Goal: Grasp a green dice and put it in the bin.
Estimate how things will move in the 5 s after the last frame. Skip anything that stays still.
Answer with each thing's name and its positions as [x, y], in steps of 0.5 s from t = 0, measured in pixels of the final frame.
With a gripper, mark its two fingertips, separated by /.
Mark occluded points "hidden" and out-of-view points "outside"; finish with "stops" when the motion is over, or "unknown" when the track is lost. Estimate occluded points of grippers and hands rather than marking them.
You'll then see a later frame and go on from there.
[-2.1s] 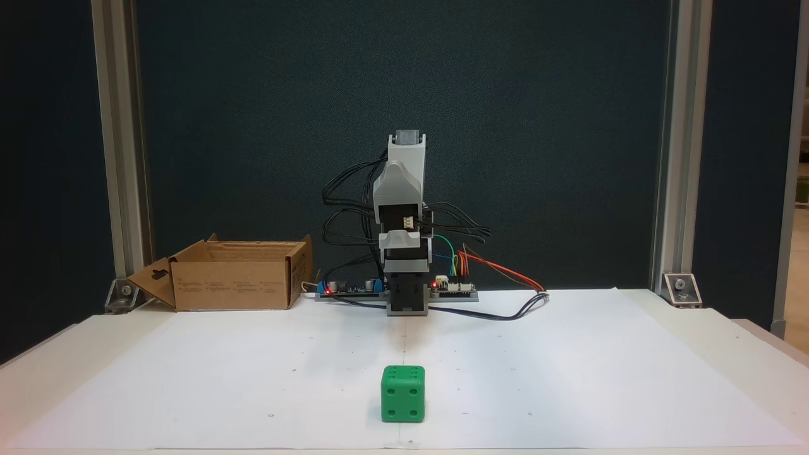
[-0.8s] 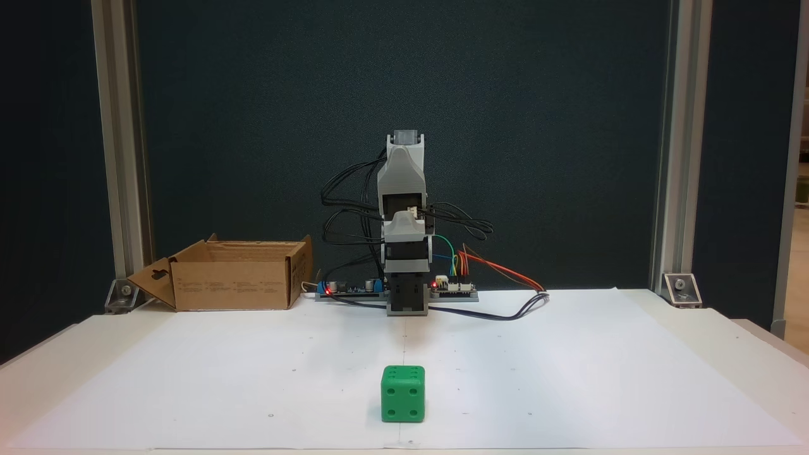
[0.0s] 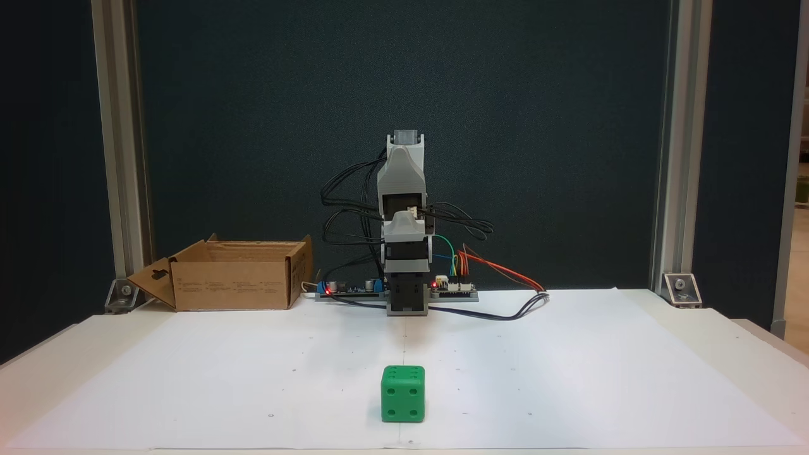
gripper: [405, 159]/[409, 211] [406, 159]/[409, 211] [401, 188]/[405, 243] [404, 170]/[408, 222] [398, 251]/[404, 259] [398, 265]/[406, 262] [411, 339]/[416, 318] [411, 361]/[416, 336] [412, 389]/[416, 361] [409, 393]/[415, 365] [403, 421]/[410, 387]

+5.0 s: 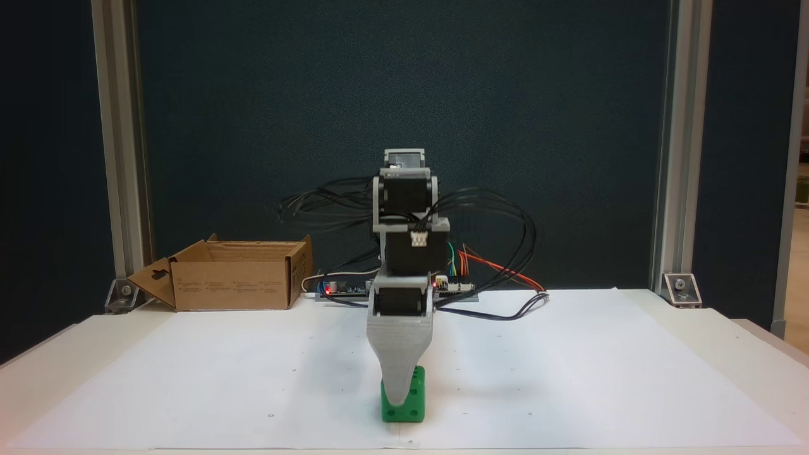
green dice: [403, 393] [403, 393] [403, 393] [403, 393] [404, 389] [416, 291] [365, 198] [260, 197] [245, 210] [254, 262] hidden
gripper: [403, 421]/[410, 387] [400, 438]/[408, 400] [396, 446]/[405, 407] [399, 442]/[405, 413] [403, 434]/[407, 415] [425, 325]/[427, 318] [365, 223]/[374, 230] [205, 188]/[228, 197] [227, 218]/[247, 222] [228, 256]/[255, 258] [176, 196]/[220, 214]

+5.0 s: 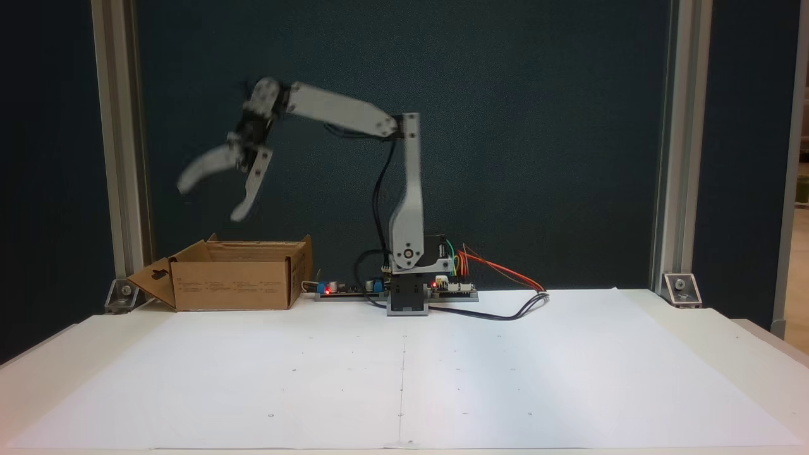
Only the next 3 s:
gripper: [176, 196]/[220, 214] [292, 175]/[325, 210] [407, 167]/[415, 216] [392, 189]/[403, 243] [394, 211]/[403, 265] [395, 189]/[404, 243] [396, 189]/[405, 243]

